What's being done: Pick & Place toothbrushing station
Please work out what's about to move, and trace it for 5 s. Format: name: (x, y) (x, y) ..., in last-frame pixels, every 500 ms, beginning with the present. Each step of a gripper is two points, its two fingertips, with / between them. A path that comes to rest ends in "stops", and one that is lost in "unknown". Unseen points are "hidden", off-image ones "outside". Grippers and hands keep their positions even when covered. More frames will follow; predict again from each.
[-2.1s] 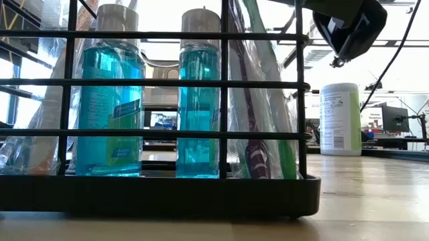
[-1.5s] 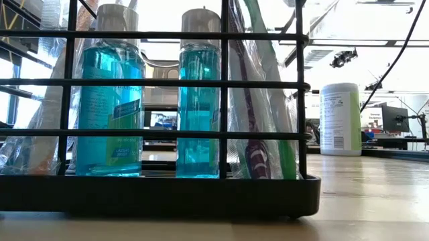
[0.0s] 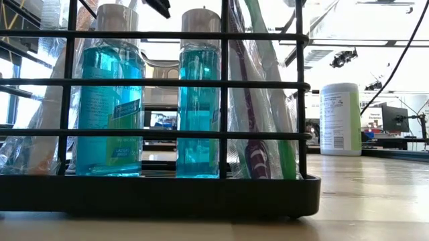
black robot gripper: (164, 16)/(169, 16) (105, 37)/(179, 38) (47, 58)/(189, 60) (0, 75)/(198, 77) (0, 77)/(201, 77) outside outside outside (0, 74)/(201, 64) outside outside

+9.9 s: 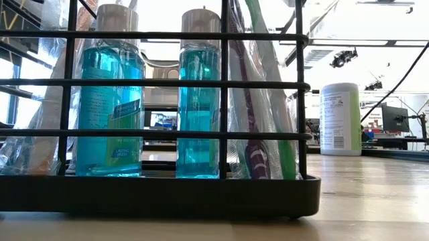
blue toothbrush in plastic wrapper: hidden hidden hidden hidden hidden (101, 44) (102, 60) (102, 67) (102, 72) (101, 84) (100, 85)

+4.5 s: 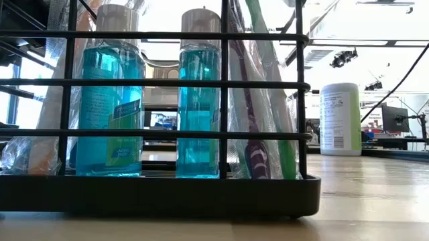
black robot gripper: outside outside outside outside outside outside outside (276, 64)/(428, 37) (272, 69)/(428, 50) (268, 74)/(428, 63) (267, 74)/(428, 69)

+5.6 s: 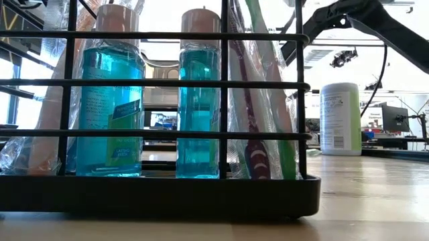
black robot gripper: (265, 74)/(428, 68) (264, 71)/(428, 67) (264, 68)/(428, 65) (264, 66)/(428, 64) (263, 67)/(428, 65) (261, 59)/(428, 65) (258, 44)/(428, 64) outside outside outside outside

